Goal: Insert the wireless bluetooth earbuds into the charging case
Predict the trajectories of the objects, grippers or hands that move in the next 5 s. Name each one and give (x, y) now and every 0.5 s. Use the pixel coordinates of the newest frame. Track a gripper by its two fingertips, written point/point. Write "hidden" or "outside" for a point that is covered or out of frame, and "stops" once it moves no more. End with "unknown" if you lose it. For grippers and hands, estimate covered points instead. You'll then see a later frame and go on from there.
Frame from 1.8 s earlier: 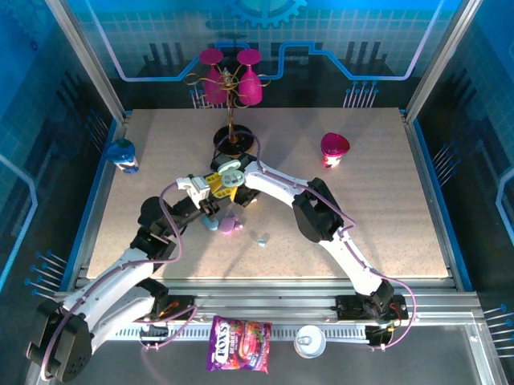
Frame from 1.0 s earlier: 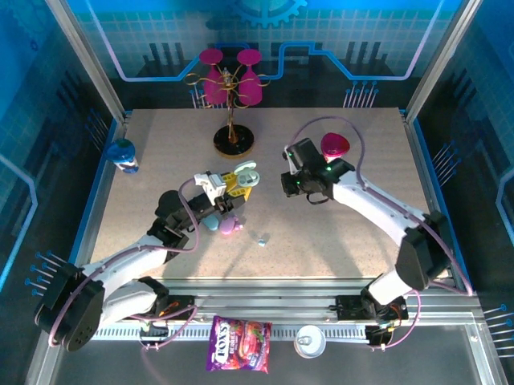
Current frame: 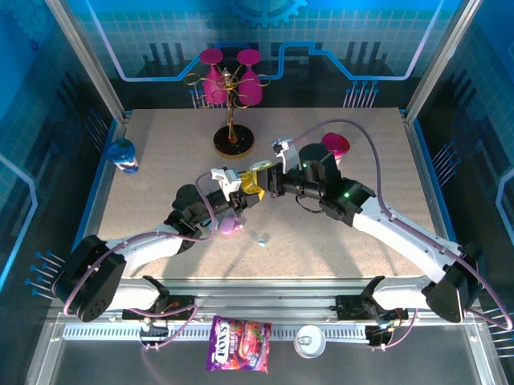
robot's right gripper: (255, 174)/(258, 173) (256, 172)/(259, 171) (256, 173)/(259, 172) (256, 176)/(261, 175) (258, 178)/(267, 176) (257, 179)/(266, 175) (263, 178)/(273, 173) (265, 177)/(275, 171) (264, 180)/(274, 174) (260, 183)/(269, 177) (260, 183)/(267, 177)

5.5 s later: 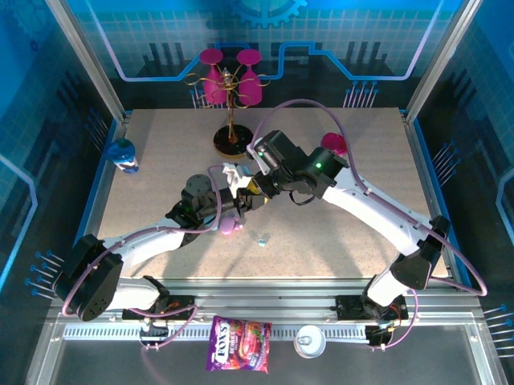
mint green charging case: hidden hidden (268, 176) (271, 177) (274, 189) (274, 188) (275, 184) (290, 188) (309, 194) (326, 201) (331, 209)
robot's left gripper: (266, 183)/(270, 190) (266, 183)/(270, 190) (266, 182)/(270, 189) (268, 181)/(272, 189) (271, 191)/(274, 200) (271, 186)/(274, 195) (271, 182)/(274, 191) (272, 182)/(275, 190) (267, 176)/(277, 205) (261, 192)/(272, 219) (237, 189)/(259, 204)
robot's right gripper: (260, 183)/(267, 178) (261, 182)/(266, 179) (263, 181)/(270, 177) (271, 179)/(285, 171) (280, 168)/(299, 163) (283, 184)/(301, 178) (281, 187)/(290, 191) (279, 185)/(281, 188) (298, 186)/(300, 189) (328, 204)/(332, 207) (331, 207)/(344, 215)

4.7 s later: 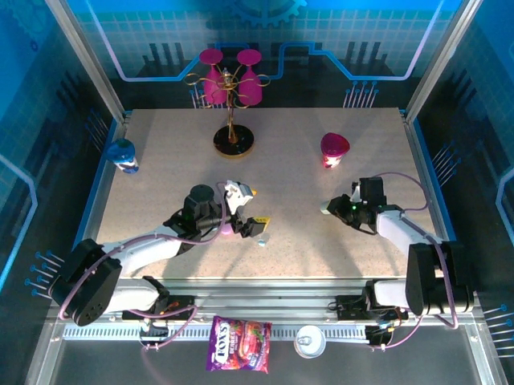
pink charging case: (228, 225) (228, 225) (228, 225) hidden hidden hidden (266, 204) (284, 208) stops
robot's left gripper: (256, 194)/(269, 218) (226, 200)/(249, 211) (217, 227)/(230, 231) (219, 227)/(233, 231) (224, 226)/(235, 229) (228, 217)/(237, 221) (264, 201)/(269, 209) (280, 207)/(283, 217) stops
robot's right gripper: (330, 208)/(334, 212) (336, 198)/(353, 207) (321, 198)/(343, 200) (322, 198)/(344, 200) (324, 198)/(346, 199) (322, 198)/(342, 200) (301, 195)/(314, 198) (288, 199)/(297, 203) (288, 203)/(293, 206) stops

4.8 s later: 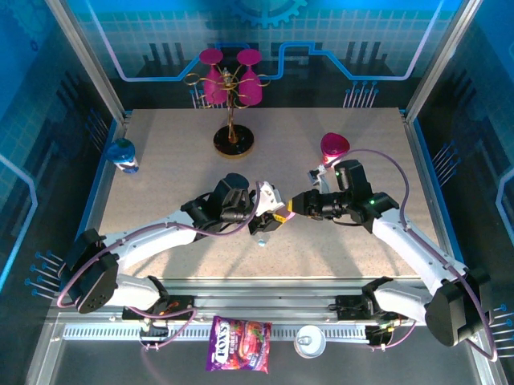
pink charging case: (285, 210) (286, 207) (292, 197) (292, 189) (292, 187) (293, 188) (293, 188) (290, 192) (285, 198) stops
robot's left gripper: (281, 209)/(284, 219) (280, 198)/(288, 221) (282, 187)/(292, 218) (287, 183)/(296, 211) (290, 181)/(297, 202) (291, 182)/(296, 200) (292, 185)/(295, 197) (283, 184)/(286, 194) (283, 199)/(284, 209) stops
robot's right gripper: (288, 208)/(293, 209) (292, 204)/(295, 206) (298, 195)/(299, 196) (301, 186)/(300, 188) (302, 184)/(301, 186) (302, 185)/(302, 187) (303, 184)/(302, 188) (303, 189)/(309, 185) (285, 208)/(299, 186) (288, 204)/(304, 184) (288, 205)/(304, 184)

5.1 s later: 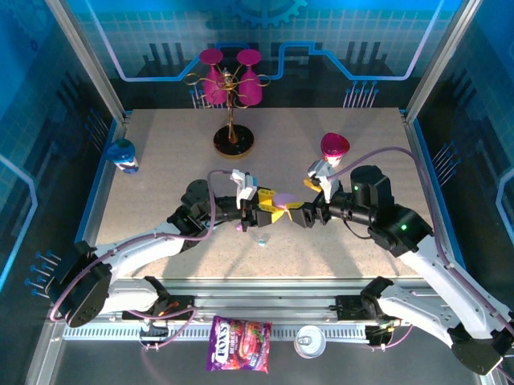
pink charging case: (284, 201) (284, 203) (283, 201) (282, 203) (267, 193) (243, 176) (241, 179) (241, 181) stops
robot's left gripper: (282, 201)/(283, 210) (283, 205)/(283, 215) (281, 203)/(282, 213) (280, 205)/(280, 215) (263, 189)/(266, 197) (241, 178)/(246, 187) (239, 183)/(245, 192) stops
robot's right gripper: (289, 204)/(305, 183) (291, 187)/(311, 169) (294, 191)/(312, 172) (291, 193)/(310, 177) (296, 192)/(318, 175) (274, 203)/(290, 199) (233, 213)/(246, 209) (222, 222)/(234, 216) (227, 230)/(238, 225) (232, 234)/(244, 227) (236, 237)/(249, 229)

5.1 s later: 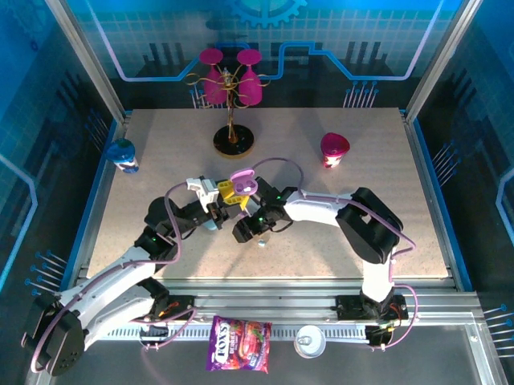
pink charging case: (244, 182) (244, 183) (242, 183) (242, 183) (243, 183) (246, 182) (253, 184) (259, 189) (260, 191) (263, 194) (264, 195)
pink earbud: hidden hidden hidden hidden hidden hidden hidden (286, 197) (288, 192) (281, 195) (274, 199)
robot's left gripper: (242, 186)/(247, 194) (242, 186)/(247, 195) (240, 185)/(245, 195) (240, 185)/(245, 195) (241, 186)/(246, 195) (245, 186)/(249, 194) (251, 187)/(255, 195) (258, 192)/(261, 201) (257, 193)/(260, 202) (259, 196)/(262, 205) (263, 198)/(264, 208)
robot's right gripper: (238, 238)/(251, 231) (240, 235)/(252, 227) (238, 233)/(246, 226) (242, 233)/(247, 228) (244, 232)/(248, 228) (260, 226)/(264, 223) (287, 203)/(291, 202) (283, 194)/(285, 193) (289, 182)/(290, 184) (281, 189)/(282, 189) (270, 195)/(272, 194)

